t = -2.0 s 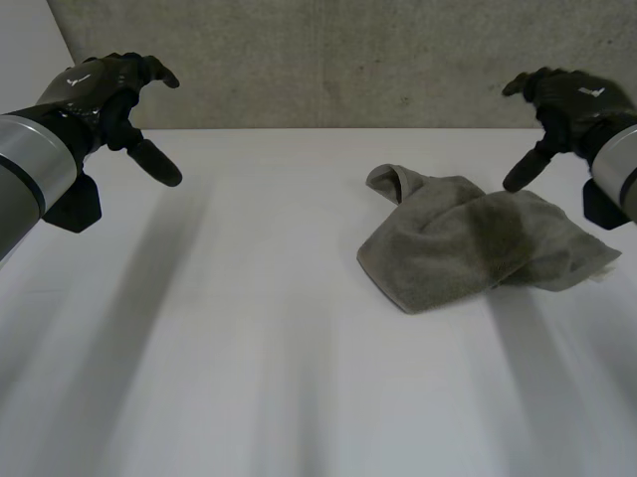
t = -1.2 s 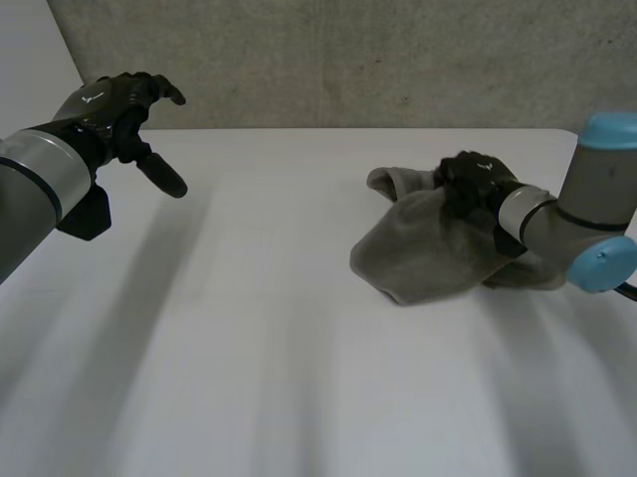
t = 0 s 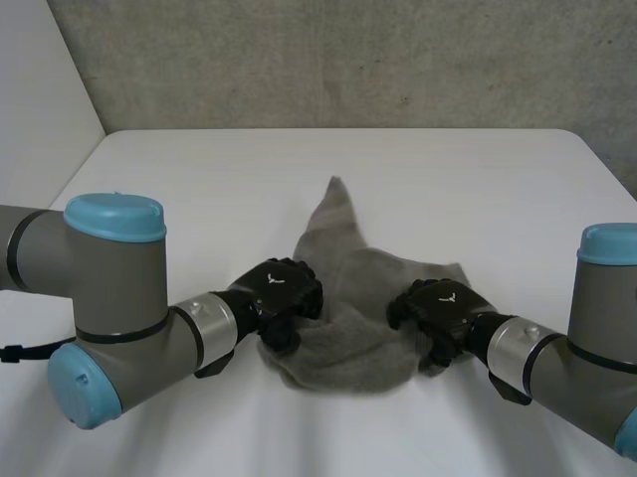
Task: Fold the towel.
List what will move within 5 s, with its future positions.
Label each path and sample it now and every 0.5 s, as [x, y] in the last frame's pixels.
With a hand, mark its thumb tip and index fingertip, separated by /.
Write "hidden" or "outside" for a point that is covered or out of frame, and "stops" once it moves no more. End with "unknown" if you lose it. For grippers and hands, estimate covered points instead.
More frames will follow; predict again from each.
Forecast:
gray towel: [360, 303] [352, 294] [343, 284] [335, 281] [329, 284] [329, 280] [332, 276] [336, 276] [338, 276] [345, 273] [334, 265]
left robot hand: [290, 343]/[317, 312] [289, 308]/[310, 263] [289, 274]/[303, 214] [266, 264]/[287, 191] [255, 332]/[288, 248] [300, 375]/[315, 301] [313, 313]/[316, 256] [308, 294]/[314, 213] [351, 297]/[347, 209] [293, 275]/[269, 231] [256, 273]/[240, 245]
right robot hand: [430, 367]/[393, 323] [441, 313]/[412, 271] [453, 259]/[430, 220] [448, 270]/[418, 209] [409, 342]/[371, 270] [376, 334]/[354, 300] [387, 291]/[373, 268] [419, 262]/[406, 240] [423, 271]/[408, 250] [432, 258]/[422, 238] [430, 267]/[419, 248]

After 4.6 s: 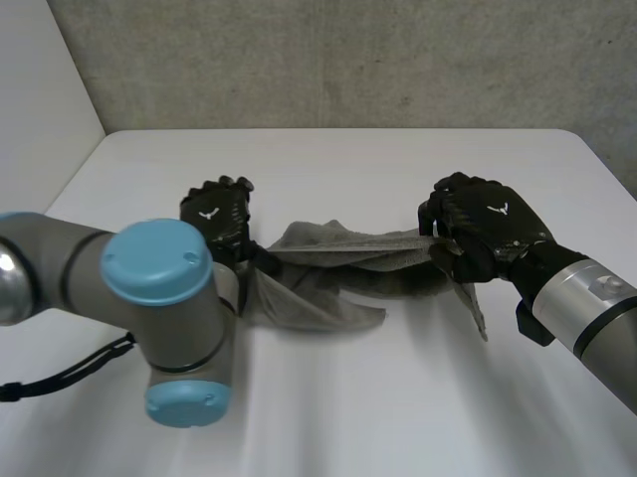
gray towel: [346, 272] [331, 263] [316, 255] [308, 250] [308, 253] [315, 271] [315, 271] [315, 271] [311, 258] [314, 253] [317, 247]
left robot hand: [276, 269]/[248, 236] [252, 274]/[238, 247] [227, 279]/[227, 258] [212, 287]/[220, 268] [208, 300]/[217, 276] [219, 320]/[234, 297] [217, 322]/[230, 300] [213, 319]/[228, 295] [236, 347]/[269, 258] [212, 324]/[230, 264] [189, 301]/[191, 270]
right robot hand: [435, 253]/[426, 234] [429, 270]/[417, 251] [423, 287]/[408, 269] [432, 293]/[416, 277] [462, 284]/[450, 272] [452, 332]/[431, 287] [440, 361]/[414, 313] [408, 365]/[391, 346] [438, 300]/[427, 284] [453, 288]/[443, 272] [469, 276]/[459, 259]

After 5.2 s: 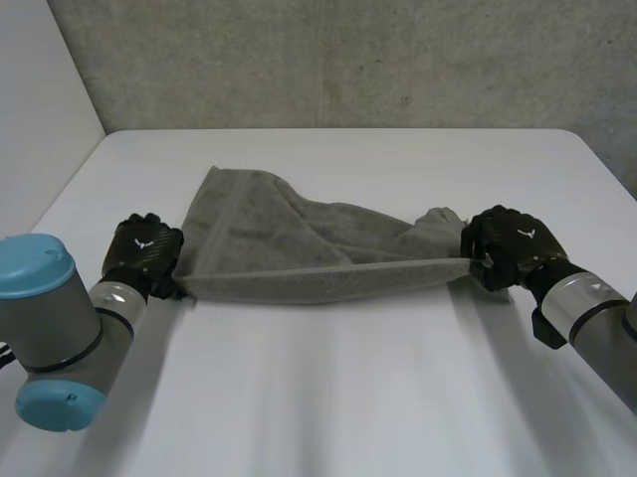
left robot hand: [179, 292]/[175, 272] [159, 246]/[164, 224] [146, 246]/[148, 228] [137, 246]/[138, 230] [137, 248]/[137, 231] [137, 248]/[137, 232] [137, 243]/[136, 228] [130, 239]/[132, 224] [118, 236]/[124, 221] [116, 229]/[119, 214] [115, 210]/[121, 194]
right robot hand: [475, 271]/[466, 254] [468, 280]/[457, 264] [467, 297]/[456, 276] [470, 288]/[459, 267] [470, 278]/[462, 262] [456, 315]/[446, 290] [433, 332]/[415, 293] [424, 334]/[402, 295] [434, 313]/[417, 291] [448, 285]/[436, 264] [480, 245]/[461, 220]

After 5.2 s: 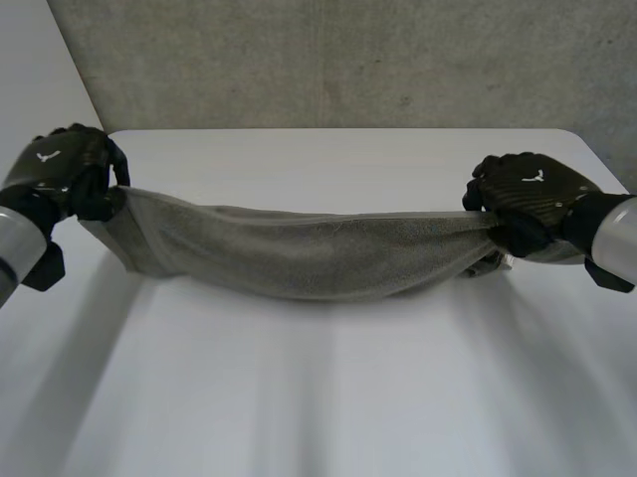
gray towel: [318, 247] [343, 80] [346, 229] [350, 238] [345, 241] [340, 243] [340, 255] [343, 272] [345, 286] stops
left robot hand: [117, 202]/[125, 185] [88, 0]/[96, 0] [162, 226]/[171, 212] [117, 205]/[127, 194] [99, 201]/[109, 190] [80, 198]/[91, 185] [96, 219]/[109, 197] [136, 255]/[150, 220] [166, 291]/[186, 246] [159, 317]/[193, 278] [164, 291]/[183, 265]
right robot hand: [494, 235]/[470, 208] [624, 9]/[609, 0] [500, 250]/[483, 229] [533, 265]/[519, 243] [547, 245]/[531, 224] [561, 225]/[543, 204] [557, 231]/[537, 211] [541, 256]/[521, 236] [529, 277]/[507, 258] [531, 284]/[505, 266] [520, 271]/[497, 252]

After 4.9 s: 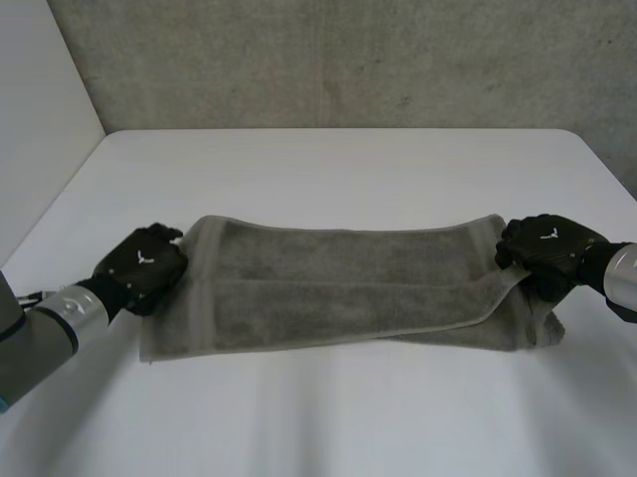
gray towel: [345, 286] [342, 282] [342, 283] [342, 284] [342, 284] [344, 270] [345, 263] [344, 263] [342, 261] stops
left robot hand: [160, 303]/[181, 274] [179, 242]/[190, 228] [170, 318]/[201, 276] [132, 345]/[174, 303] [150, 349]/[185, 316] [165, 277]/[184, 255] [178, 238]/[188, 222] [185, 243]/[196, 222] [183, 237]/[194, 208] [182, 231]/[193, 193] [176, 225]/[182, 178]
right robot hand: [527, 283]/[502, 264] [496, 220]/[477, 201] [500, 234]/[485, 214] [499, 244]/[482, 223] [495, 249]/[477, 228] [507, 220]/[492, 201] [510, 213]/[498, 196] [504, 230]/[493, 210] [502, 230]/[490, 208] [500, 230]/[488, 206] [502, 227]/[492, 187]

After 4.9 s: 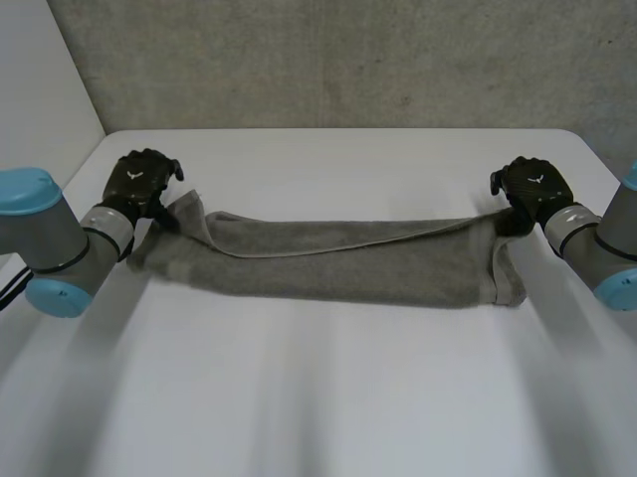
left robot hand: [175, 228]/[181, 179] [177, 215]/[184, 175] [192, 224]/[212, 175] [201, 236]/[228, 195] [202, 238]/[229, 198] [203, 240]/[229, 201] [203, 237]/[228, 199] [199, 217]/[218, 175] [183, 224]/[201, 179] [160, 249]/[179, 200] [152, 267]/[175, 214]
right robot hand: [503, 229]/[495, 193] [498, 219]/[483, 162] [497, 234]/[476, 179] [494, 240]/[473, 186] [494, 242]/[472, 190] [494, 244]/[472, 194] [494, 247]/[471, 199] [492, 249]/[467, 202] [500, 242]/[475, 188] [515, 229]/[491, 162] [518, 277]/[486, 205]

